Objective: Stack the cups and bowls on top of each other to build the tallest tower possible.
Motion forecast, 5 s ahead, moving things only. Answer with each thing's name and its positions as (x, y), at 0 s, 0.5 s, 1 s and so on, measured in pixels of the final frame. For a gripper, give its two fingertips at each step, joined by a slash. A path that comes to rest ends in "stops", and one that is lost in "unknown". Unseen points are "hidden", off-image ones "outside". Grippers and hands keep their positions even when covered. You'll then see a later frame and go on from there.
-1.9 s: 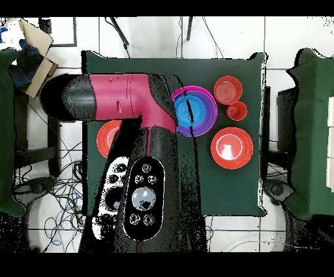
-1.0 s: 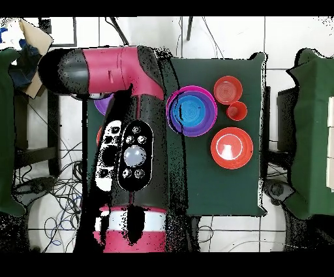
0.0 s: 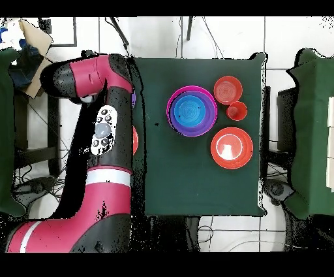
red shallow bowl: (118, 141) (118, 141) (118, 141) (118, 141) (118, 141) (118, 141) (118, 141) (118, 141) (118, 141) (117, 140) (120, 132)
gripper: (111, 82)/(121, 84) (107, 91)/(116, 94) (90, 97)/(100, 101) (81, 107)/(91, 110) (89, 111)/(99, 114) (98, 115)/(107, 117) (103, 124)/(112, 127) (101, 131)/(109, 133) (101, 130)/(109, 132) (105, 130)/(106, 130) (105, 124)/(105, 124)

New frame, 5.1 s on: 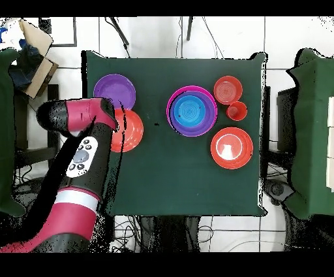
red shallow bowl: (121, 130) (141, 113) (165, 98) (179, 85) (183, 91) (186, 100) (187, 106) (186, 107) (186, 107) (188, 114) (194, 120)
gripper: (106, 121)/(106, 121) (125, 99)/(125, 99) (151, 82)/(151, 82) (162, 70)/(162, 70) (166, 78)/(166, 78) (171, 89)/(171, 89) (172, 95)/(172, 95) (171, 95)/(171, 95) (171, 97)/(171, 97) (173, 102)/(173, 102) (179, 110)/(179, 110)

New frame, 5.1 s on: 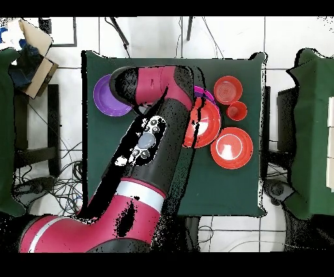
red shallow bowl: (195, 122) (198, 117) (198, 116) (196, 115) (191, 114) (188, 111) stops
gripper: (180, 110)/(180, 110) (183, 105)/(183, 105) (183, 104)/(183, 104) (182, 104)/(182, 104) (175, 103)/(175, 103) (173, 100)/(173, 100) (174, 99)/(174, 99) (174, 100)/(174, 100) (174, 100)/(174, 100) (174, 100)/(174, 100) (170, 97)/(179, 101)

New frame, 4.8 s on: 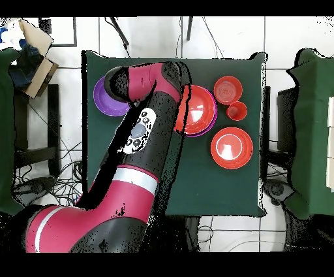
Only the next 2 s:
gripper: (172, 98)/(177, 101) (170, 97)/(179, 101) (170, 98)/(179, 102) (170, 95)/(179, 99) (161, 88)/(171, 94)

